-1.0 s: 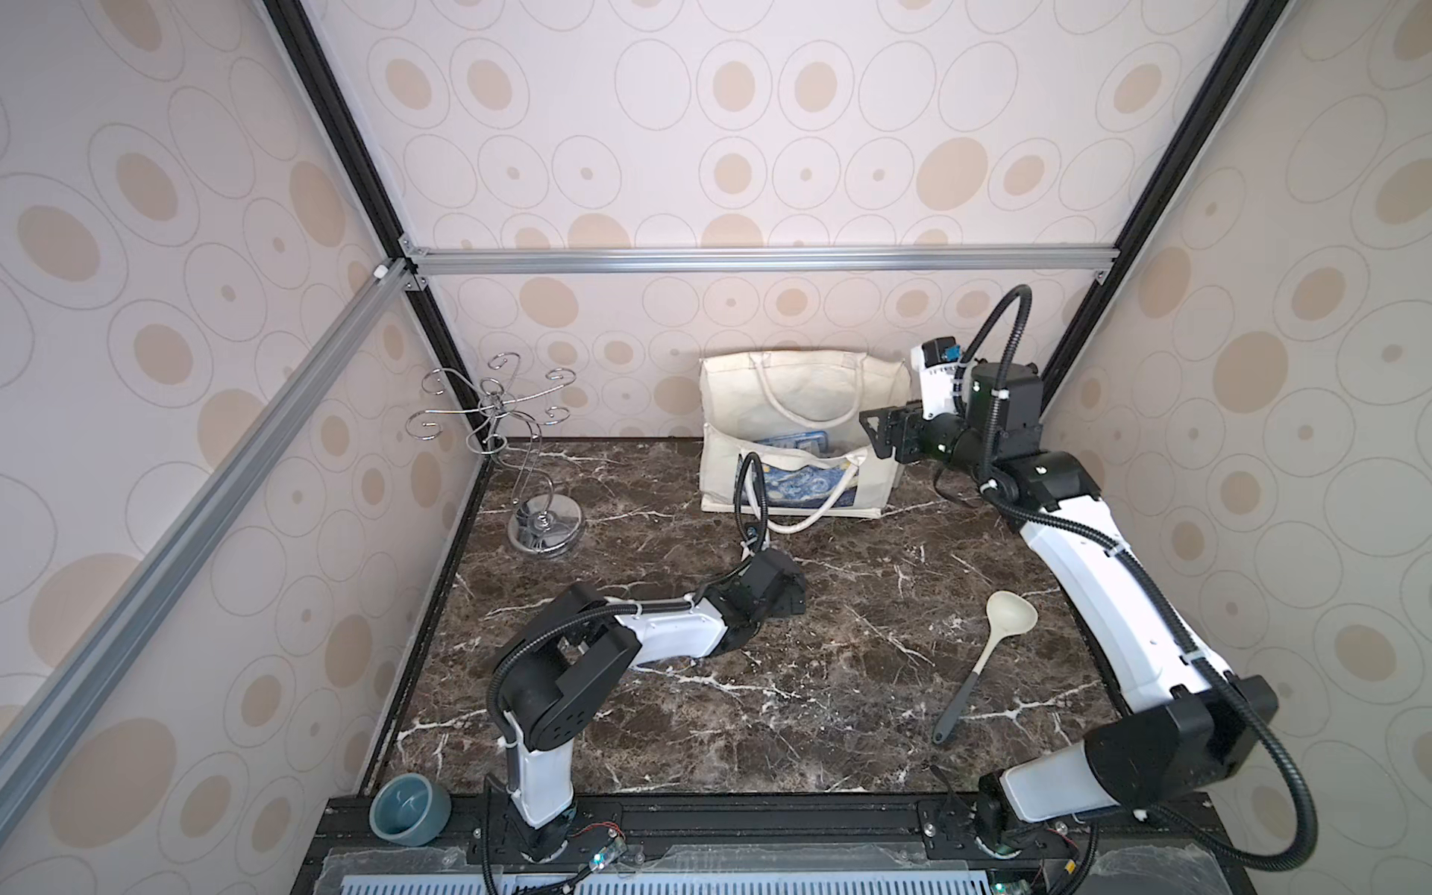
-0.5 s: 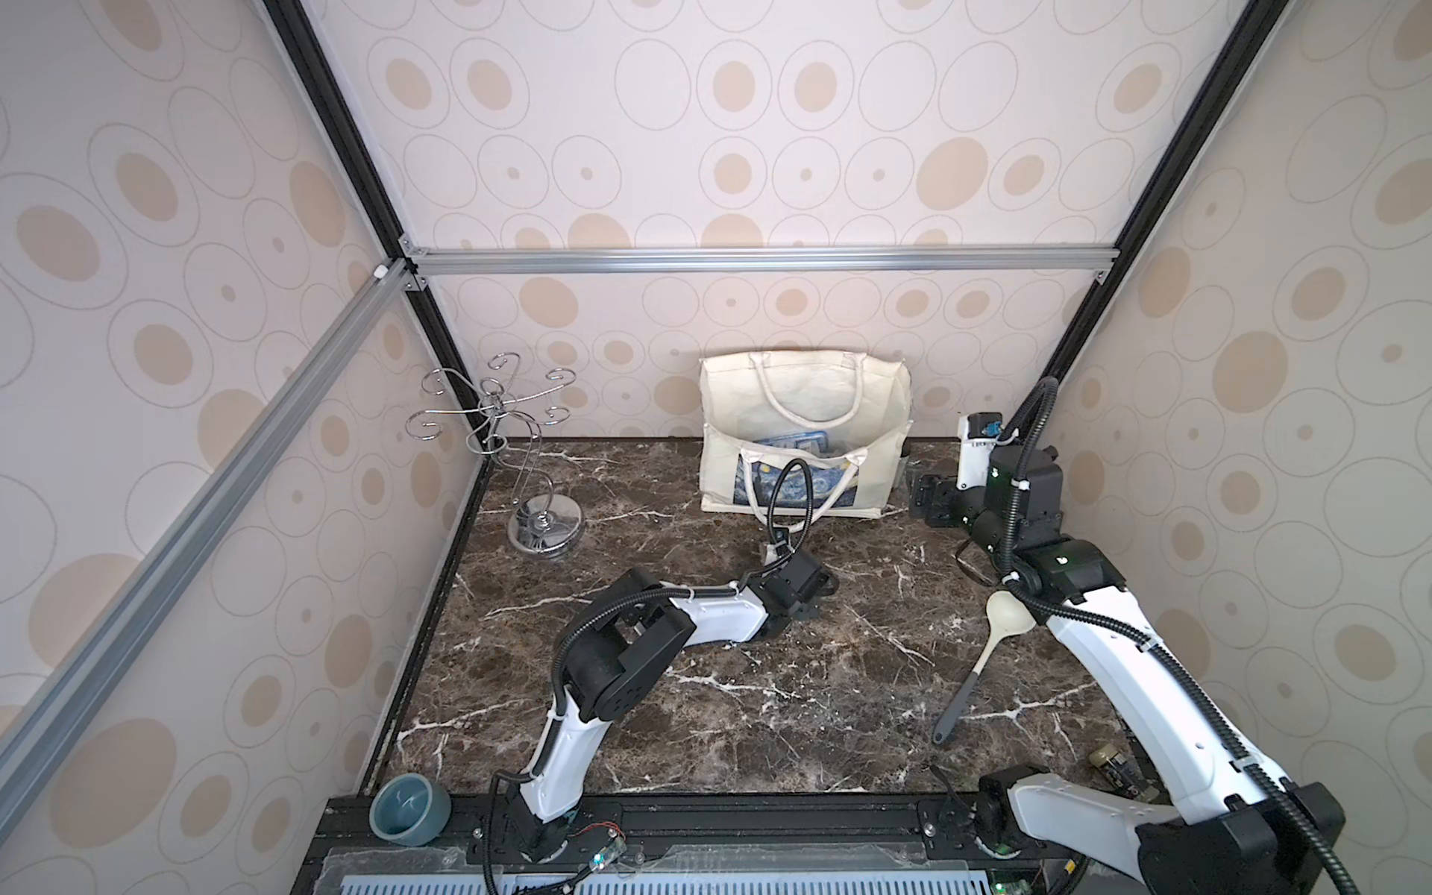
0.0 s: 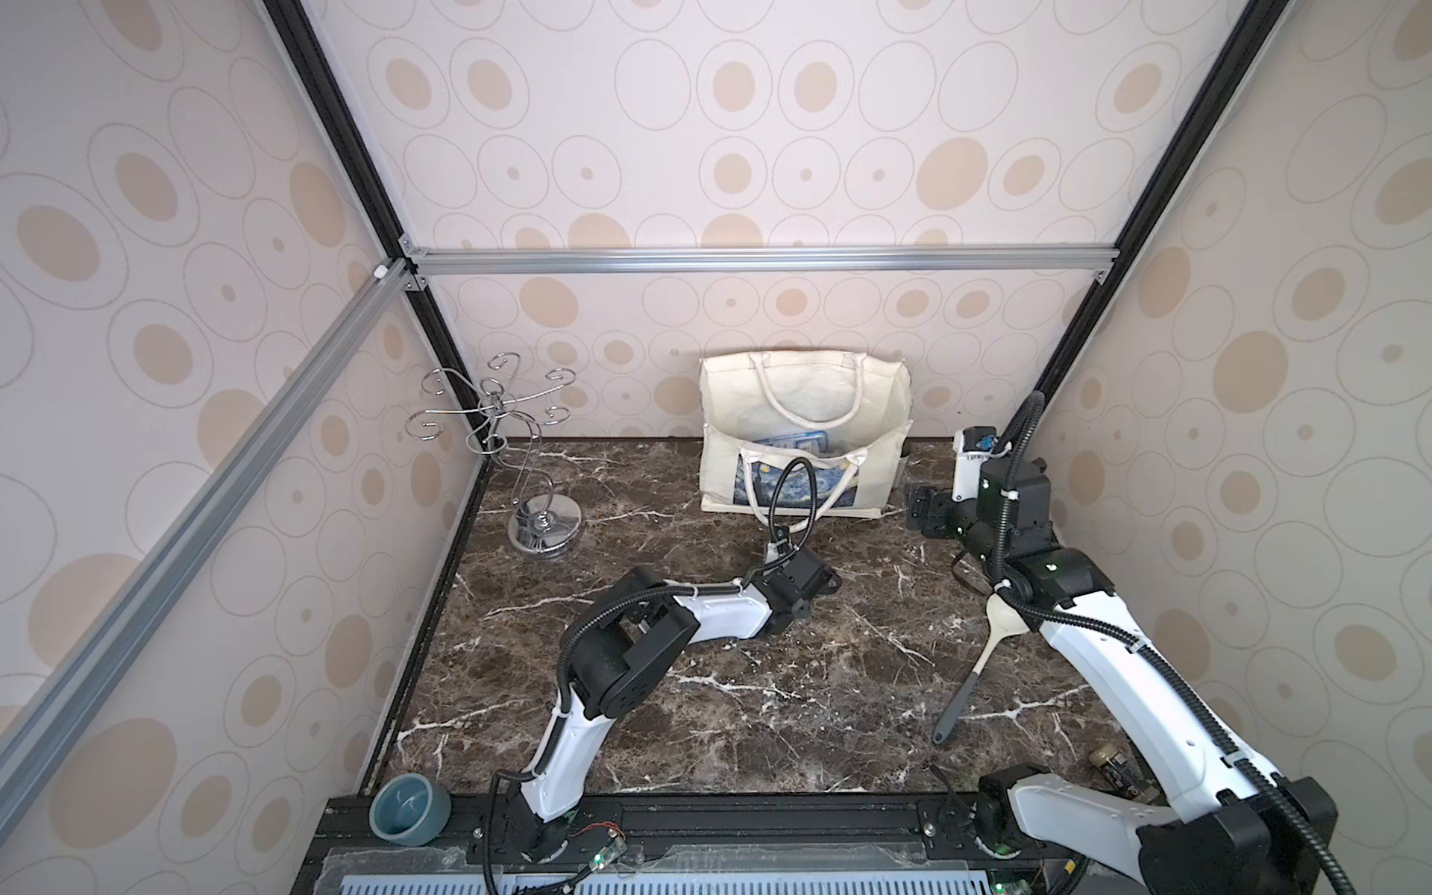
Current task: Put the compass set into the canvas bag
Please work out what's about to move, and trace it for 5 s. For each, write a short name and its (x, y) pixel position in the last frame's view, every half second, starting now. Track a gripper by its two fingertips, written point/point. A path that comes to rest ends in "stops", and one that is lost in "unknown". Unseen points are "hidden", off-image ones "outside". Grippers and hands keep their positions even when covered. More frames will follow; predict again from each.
pink compass set case: hidden hidden hidden (734, 501) (774, 396) hidden hidden hidden hidden hidden hidden
robot's left gripper: (770, 589)/(796, 588) (759, 596)/(781, 595) (743, 591)/(766, 591) (722, 534)/(748, 532) (759, 428)/(789, 427) (776, 416)/(800, 417) (770, 433)/(809, 434) (776, 400)/(830, 408) (737, 392)/(797, 403) (607, 509)/(672, 504) (535, 589)/(595, 574)
robot's right gripper: (907, 485)/(959, 485) (906, 484)/(958, 484) (898, 488)/(949, 488) (889, 514)/(937, 517) (880, 538)/(925, 544) (876, 552)/(920, 557) (873, 556)/(916, 561) (877, 558)/(922, 564) (896, 551)/(951, 556) (921, 558)/(977, 565) (913, 574)/(965, 576)

